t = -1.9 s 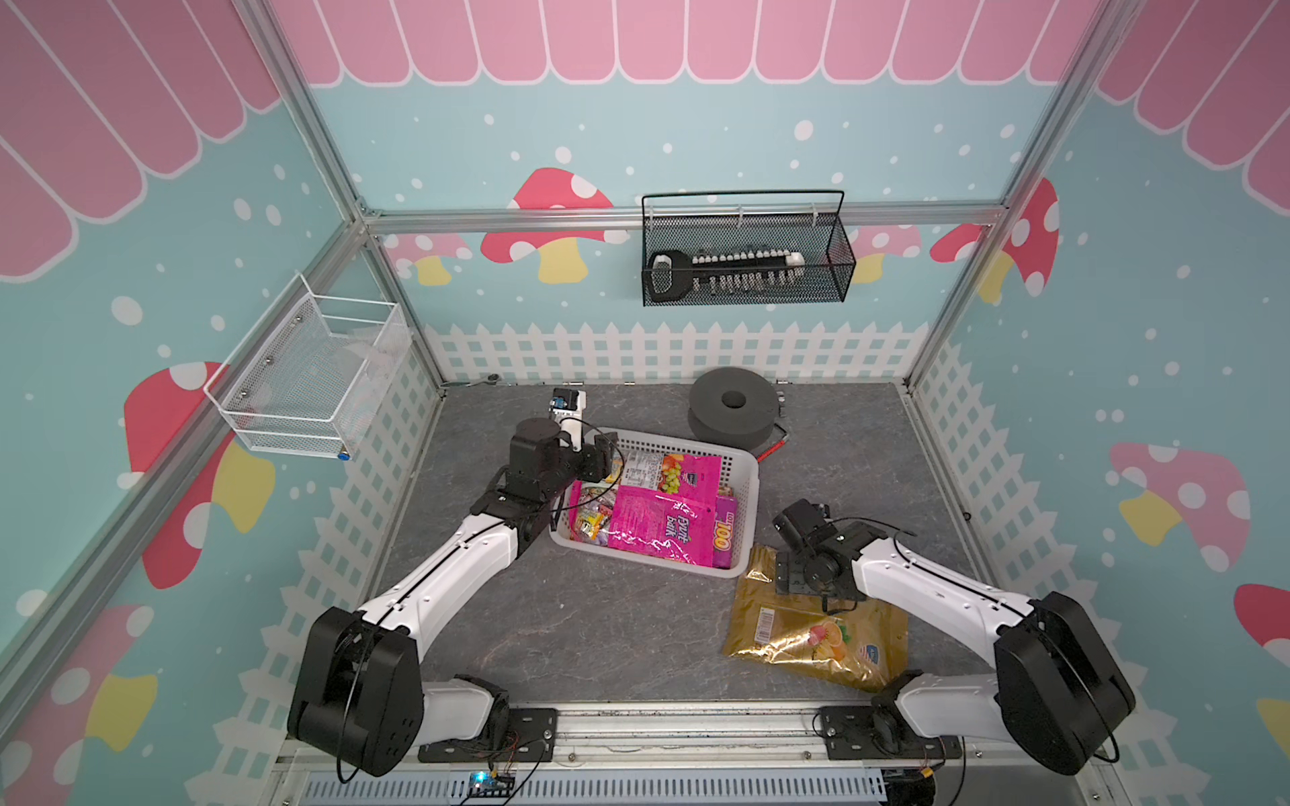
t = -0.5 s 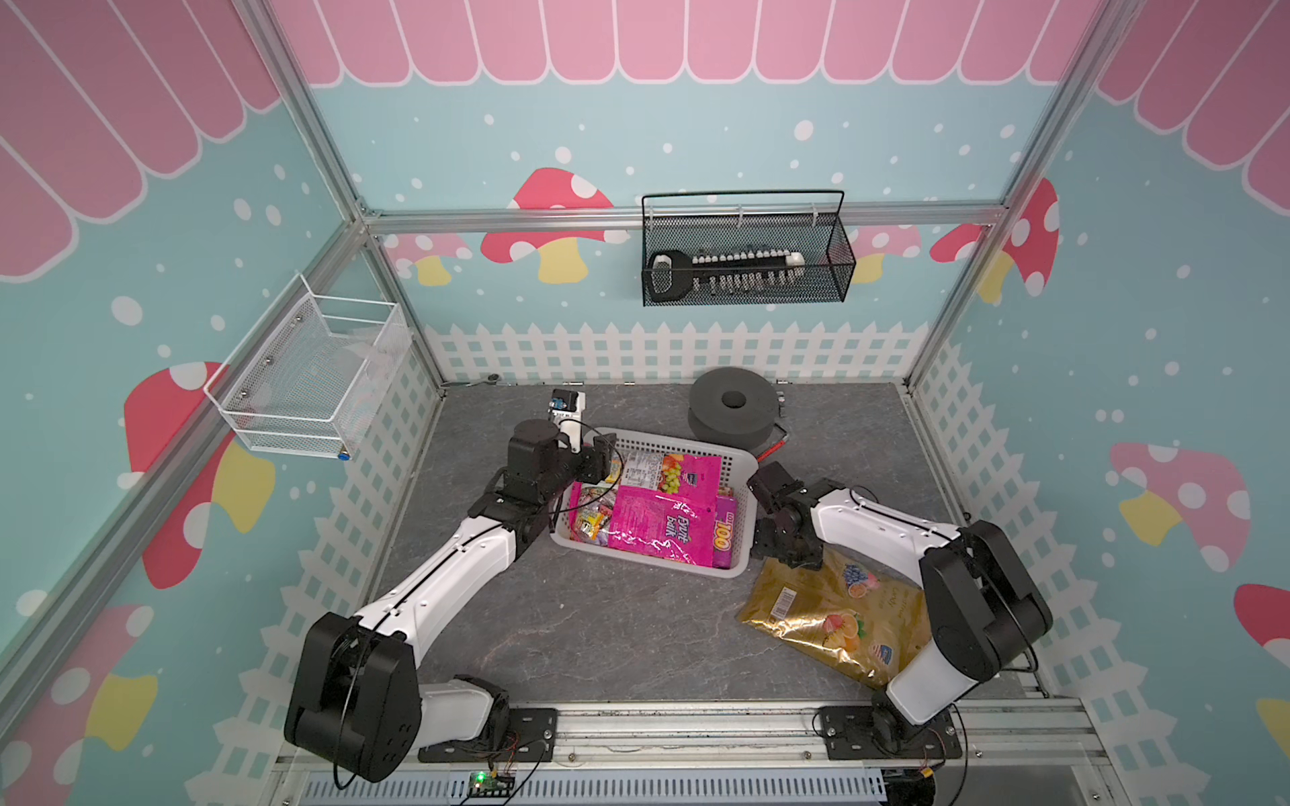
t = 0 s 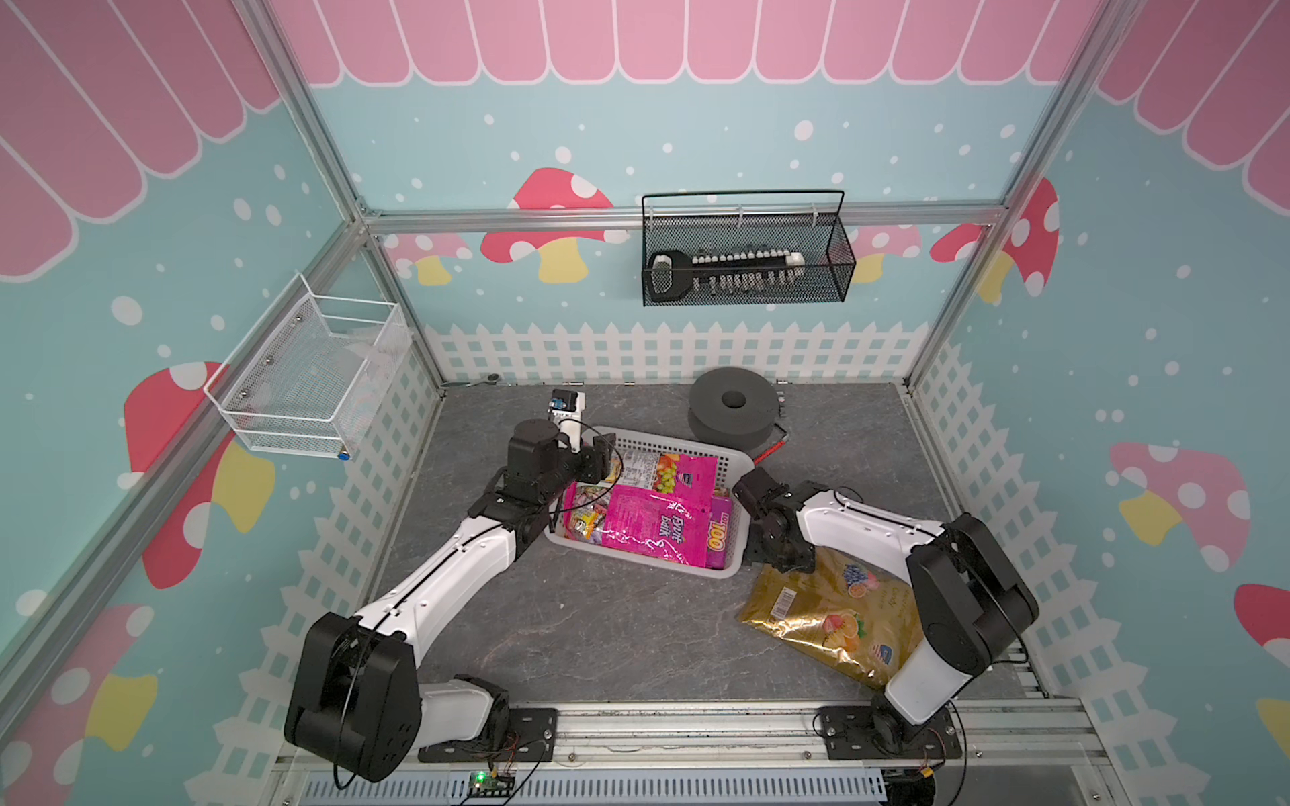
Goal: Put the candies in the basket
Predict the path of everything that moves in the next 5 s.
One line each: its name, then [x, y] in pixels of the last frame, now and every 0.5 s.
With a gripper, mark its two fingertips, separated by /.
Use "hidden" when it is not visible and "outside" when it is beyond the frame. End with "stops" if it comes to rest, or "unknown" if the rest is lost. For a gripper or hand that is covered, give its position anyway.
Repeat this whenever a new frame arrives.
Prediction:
gold candy bag: [838, 613] [838, 611] [841, 611] [845, 611] [842, 609] [837, 594] [825, 567] [784, 514] [756, 491] [724, 499] [687, 503]
robot's left gripper: [581, 432]/[614, 437] [579, 433]/[611, 438] [575, 435]/[608, 439] [582, 438]/[614, 442] [582, 440]/[615, 445] [582, 439]/[615, 444] [636, 435]/[665, 455] [629, 436]/[660, 457] [616, 431]/[649, 456] [637, 472]/[660, 525] [596, 458]/[637, 492]
robot's right gripper: [751, 558]/[794, 563] [771, 562]/[808, 563] [780, 554]/[786, 554] [776, 542]/[809, 544] [788, 535]/[813, 539] [800, 538]/[801, 538] [795, 492]/[796, 492] [784, 436]/[785, 436] [742, 423]/[743, 424] [669, 436]/[669, 437] [607, 452]/[608, 452]

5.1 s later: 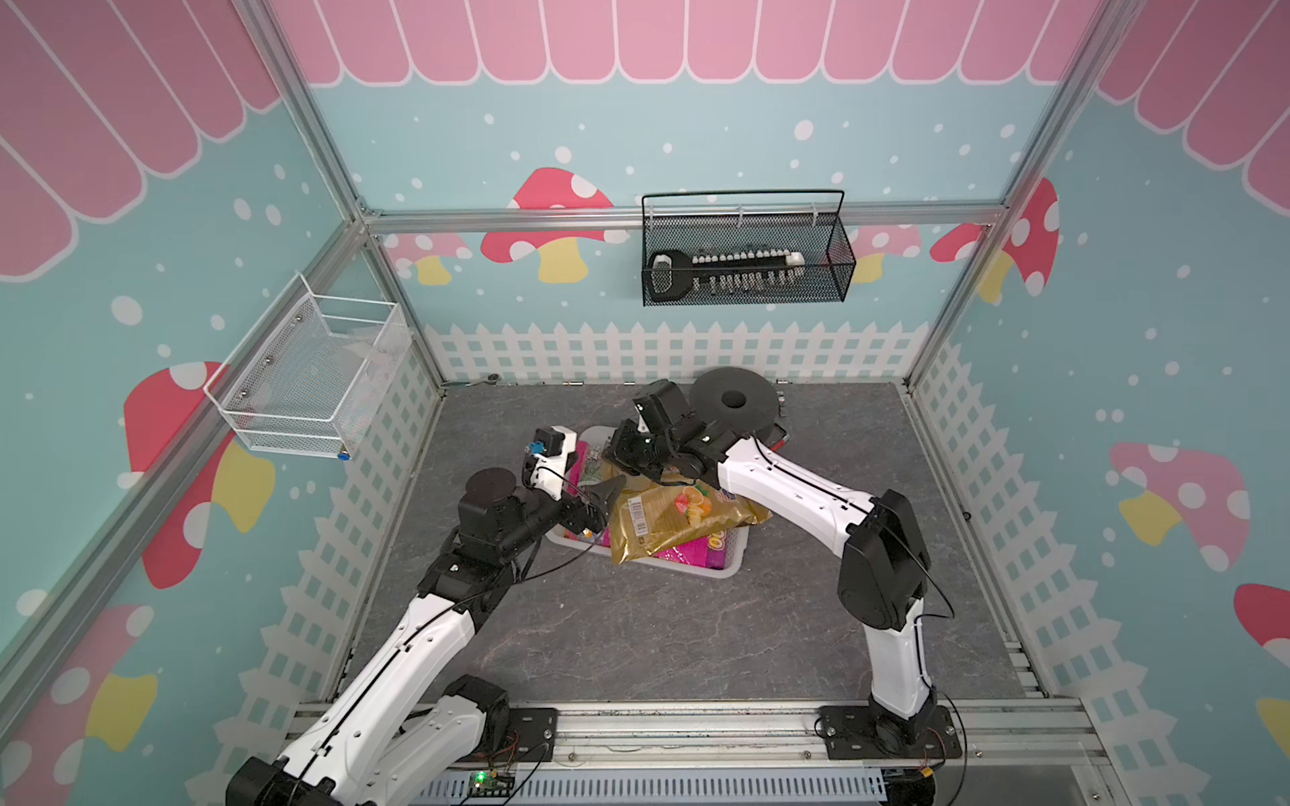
robot's left gripper: [579, 456]/[624, 480] [576, 499]/[611, 494] [598, 509]/[615, 504] [598, 499]/[607, 496] [597, 470]/[602, 469] [589, 456]/[600, 454] [577, 452]/[592, 450] [579, 455]/[593, 453] [580, 460]/[601, 458] [600, 461]/[621, 460] [602, 462]/[622, 461]
robot's right gripper: [605, 454]/[606, 454] [595, 427]/[619, 436] [734, 442]/[758, 446] [745, 489]/[748, 490] [743, 519]/[743, 519] [745, 484]/[766, 486] [745, 524]/[751, 525] [718, 539]/[721, 539] [714, 533]/[727, 533] [716, 495]/[740, 497] [703, 491]/[727, 493]

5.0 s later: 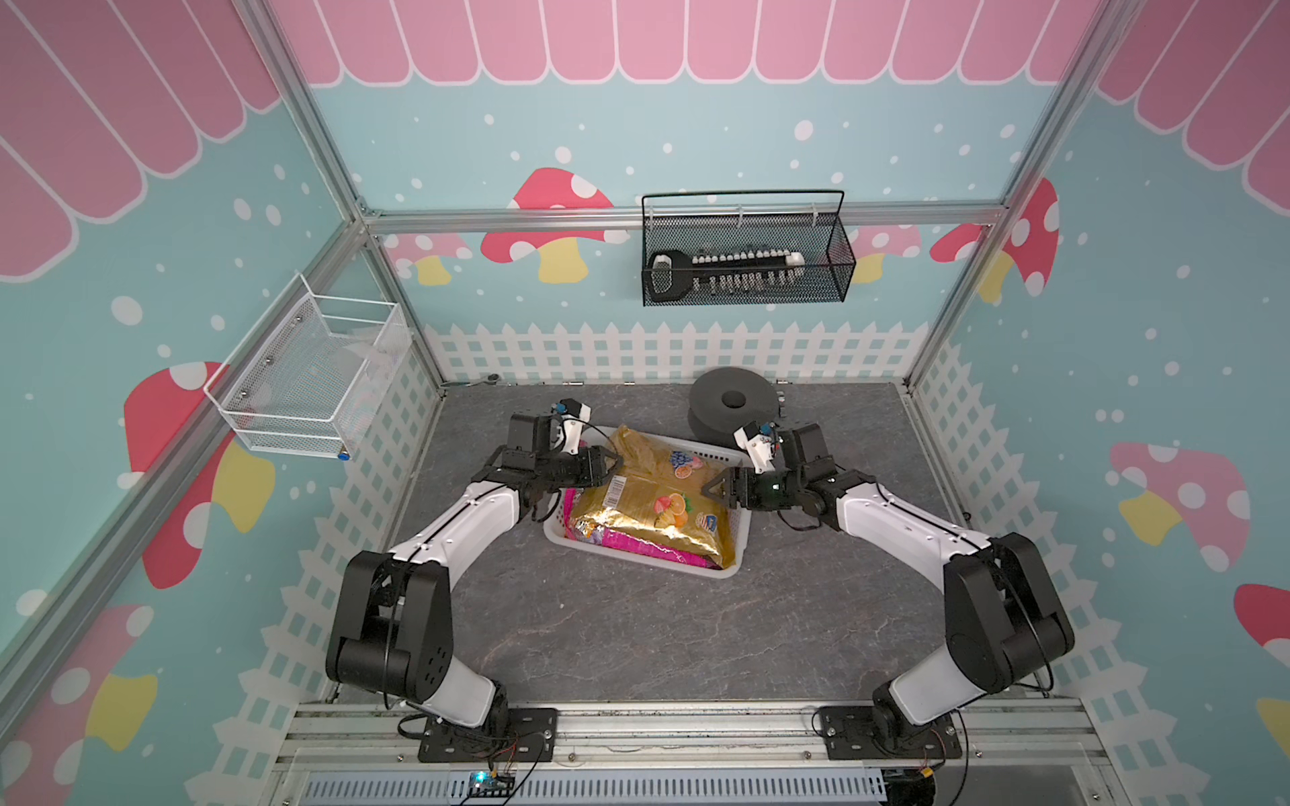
gold candy bag: [657, 496] [649, 498] [656, 498] [657, 498] [657, 498] [671, 506] [689, 534] stops
white plastic basket: [651, 504] [651, 504] [651, 504] [651, 504] [651, 504] [659, 510] [677, 538] stops
pink candy bag: [651, 508] [651, 508] [651, 508] [651, 508] [651, 508] [659, 516] [677, 544] stops
robot's left gripper: [602, 462]/[622, 461] [586, 461]/[610, 459] [570, 456]/[599, 453] [547, 458]/[582, 451] [540, 464]/[575, 456] [533, 456]/[569, 446] [523, 466]/[567, 457] [508, 468]/[555, 463] [511, 481]/[558, 482] stops
robot's right gripper: [702, 490]/[725, 493] [692, 491]/[717, 492] [720, 497]/[749, 496] [729, 507]/[752, 510] [733, 512]/[745, 513] [743, 512]/[755, 510] [760, 522]/[781, 513] [805, 465]/[861, 459] [838, 487]/[892, 489] [822, 494]/[873, 487] [822, 485]/[873, 478]

